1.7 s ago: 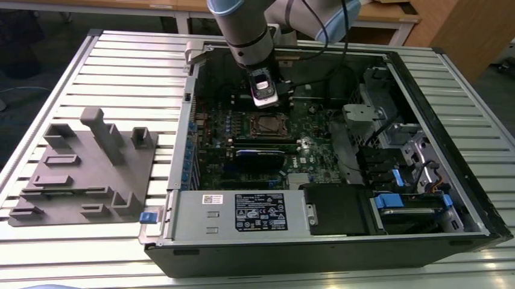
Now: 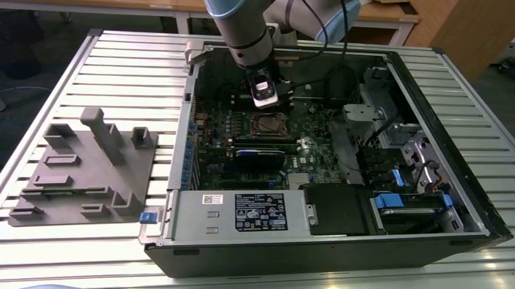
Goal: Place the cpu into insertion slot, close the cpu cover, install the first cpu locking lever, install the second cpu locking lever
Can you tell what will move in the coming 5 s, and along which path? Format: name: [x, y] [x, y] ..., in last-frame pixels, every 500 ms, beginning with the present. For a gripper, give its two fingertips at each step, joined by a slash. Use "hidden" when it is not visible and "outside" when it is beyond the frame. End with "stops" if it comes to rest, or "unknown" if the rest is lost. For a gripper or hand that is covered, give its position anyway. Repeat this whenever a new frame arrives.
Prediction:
gripper: [276, 109]/[276, 109] [277, 105]/[277, 105] [278, 102]/[277, 102] [277, 102]/[277, 102] [272, 105]/[271, 105] [267, 107]/[267, 107] [267, 107]/[266, 107] [267, 106]/[266, 106] [267, 102]/[267, 102] [268, 105]/[268, 105] [269, 110]/[268, 110]

